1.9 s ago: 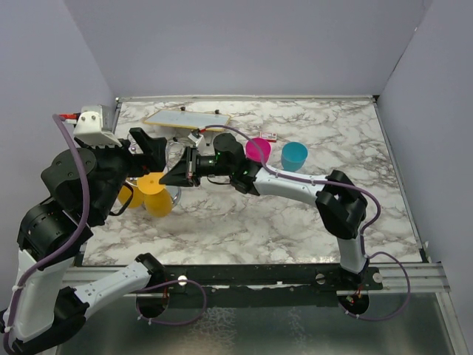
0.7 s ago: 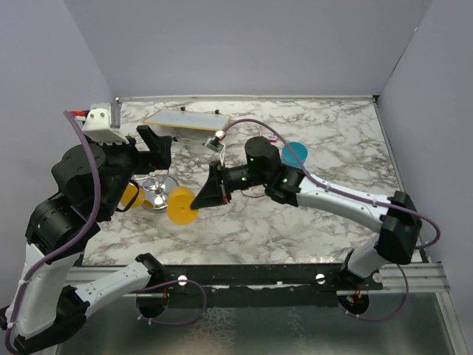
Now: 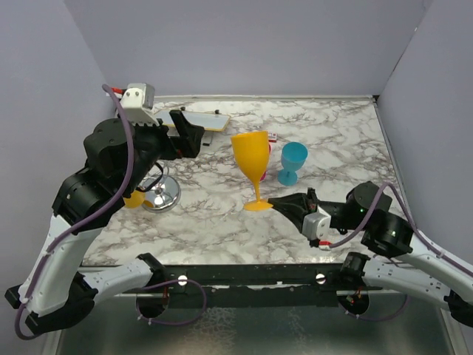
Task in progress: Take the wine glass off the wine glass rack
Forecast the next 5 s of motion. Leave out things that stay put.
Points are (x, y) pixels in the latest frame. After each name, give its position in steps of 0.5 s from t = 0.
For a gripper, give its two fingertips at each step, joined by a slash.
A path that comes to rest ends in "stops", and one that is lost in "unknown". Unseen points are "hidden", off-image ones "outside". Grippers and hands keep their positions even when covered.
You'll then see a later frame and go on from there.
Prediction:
yellow plastic wine glass: (252, 164) (265, 171) (264, 170) (262, 172) (252, 168) (231, 152) (227, 153) (224, 155) (225, 157) stops
robot's left gripper: (170, 127)/(203, 128) (219, 146)/(243, 154) (235, 157)/(251, 163) (243, 167)/(247, 169) (235, 161)/(236, 161) (215, 147)/(215, 147) (212, 148)/(212, 149) (210, 149)/(210, 150) (214, 151)/(214, 151) (214, 151)/(216, 152) (206, 147)/(222, 151)
robot's right gripper: (267, 201)/(267, 199) (283, 197)/(283, 197) (286, 190)/(285, 189) (284, 190)/(284, 190) (285, 197)/(280, 190) (275, 159)/(300, 131) (286, 120)/(321, 110) (276, 128)/(305, 115) (279, 131)/(307, 118) (279, 135)/(307, 121) (279, 135)/(307, 122)

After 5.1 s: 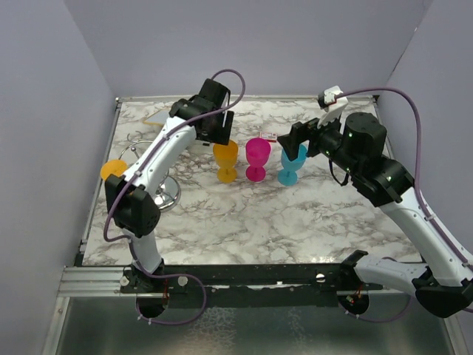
yellow plastic wine glass: (126, 187) (126, 187) (126, 187) (126, 187) (126, 187) (126, 187) (126, 187) (126, 188) (128, 189) (134, 190) (137, 191)
robot's left gripper: (203, 139)/(223, 143) (155, 121)/(189, 126) (115, 136)/(152, 140) (104, 136)/(142, 138) (96, 136)/(136, 138) (90, 136)/(131, 138) (89, 137)/(129, 138) (90, 137)/(130, 139) (91, 137)/(130, 138) (91, 137)/(131, 138) (95, 135)/(134, 136)
robot's right gripper: (279, 137)/(307, 123) (264, 150)/(287, 134) (207, 178)/(222, 157) (168, 192)/(179, 180) (154, 187)/(164, 176) (151, 190)/(161, 179) (154, 185)/(160, 180) (158, 183)/(162, 177) (166, 174)/(170, 168) (172, 166)/(174, 160) (175, 161)/(175, 155)

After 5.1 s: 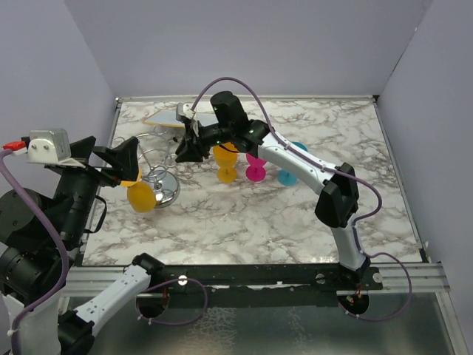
yellow plastic wine glass: (137, 191) (144, 189) (149, 188) (150, 188) (150, 188) (150, 188) (150, 188) (150, 188) (150, 188) (152, 188) (157, 187)
robot's left gripper: (96, 135)/(136, 136) (108, 134)/(146, 135) (116, 136)/(152, 136) (121, 141)/(156, 141) (151, 156)/(181, 158) (138, 167)/(167, 170) (142, 164)/(164, 168) (140, 169)/(161, 173) (140, 170)/(154, 173) (143, 170)/(150, 171) (145, 169)/(148, 170)
robot's right gripper: (176, 160)/(176, 154) (177, 153)/(177, 146) (182, 144)/(184, 138) (190, 142)/(195, 131) (231, 142)/(245, 128) (248, 141)/(264, 126) (248, 143)/(263, 128) stops

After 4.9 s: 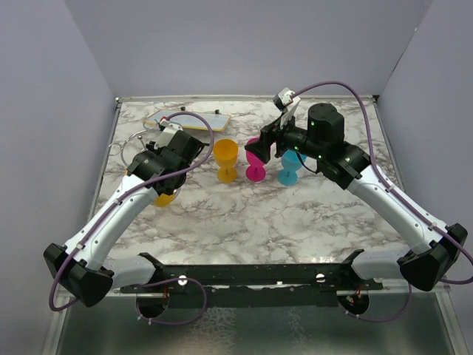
yellow plastic wine glass: (156, 187) (161, 186) (170, 181) (170, 185) (171, 185) (169, 187) (170, 191) (177, 193) (188, 188) (204, 178) (228, 171)
robot's left gripper: (145, 169)/(148, 170) (144, 167)/(147, 168) (143, 165)/(145, 165) (145, 168)/(146, 168) (144, 171)/(145, 171) (142, 174)/(143, 174) (143, 178)/(144, 178) (144, 183)/(145, 182) (152, 181)/(153, 181) (166, 173)/(166, 173) (161, 165)/(185, 160)
robot's right gripper: (246, 146)/(261, 130) (246, 146)/(261, 130) (245, 146)/(260, 130) (241, 148)/(254, 132) (240, 148)/(253, 132) (238, 149)/(250, 133) (206, 182)/(211, 163) (202, 183)/(209, 170) (211, 194)/(217, 192) (216, 190)/(218, 187) (241, 179)/(241, 178)

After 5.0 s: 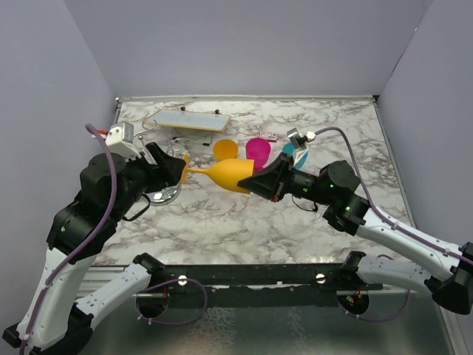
yellow plastic wine glass: (223, 174) (300, 127) (343, 129) (346, 142) (334, 157) (326, 166) (322, 167) (319, 166) stops
robot's left gripper: (162, 165)/(184, 161) (150, 152)/(178, 151) (158, 149)/(187, 149) (151, 150)/(180, 152) (150, 149)/(180, 152) (153, 147)/(184, 151) (154, 146)/(185, 151) (156, 146)/(187, 150) (160, 145)/(191, 149) (160, 136)/(192, 138) (136, 122)/(170, 121)
robot's right gripper: (239, 180)/(239, 179) (303, 142)/(304, 141) (333, 143)/(335, 143) (331, 144)/(332, 144) (320, 160)/(322, 160) (317, 165)/(319, 164) (314, 164)/(316, 164) (310, 164)/(319, 163) (313, 153)/(329, 151) (319, 145)/(347, 135) (337, 161)/(371, 139)

